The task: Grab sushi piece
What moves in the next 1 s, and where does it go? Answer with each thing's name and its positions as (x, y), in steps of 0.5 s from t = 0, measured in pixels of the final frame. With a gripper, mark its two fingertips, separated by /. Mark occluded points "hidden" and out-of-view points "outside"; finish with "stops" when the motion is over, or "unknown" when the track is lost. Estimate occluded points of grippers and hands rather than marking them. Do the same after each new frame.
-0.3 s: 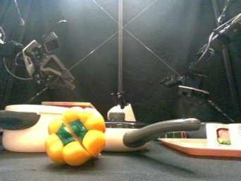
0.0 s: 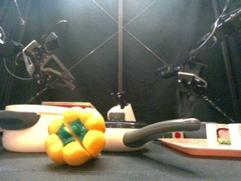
robot's right gripper: (179, 105)/(184, 108) (209, 97)/(203, 104) (223, 113)/(211, 117)

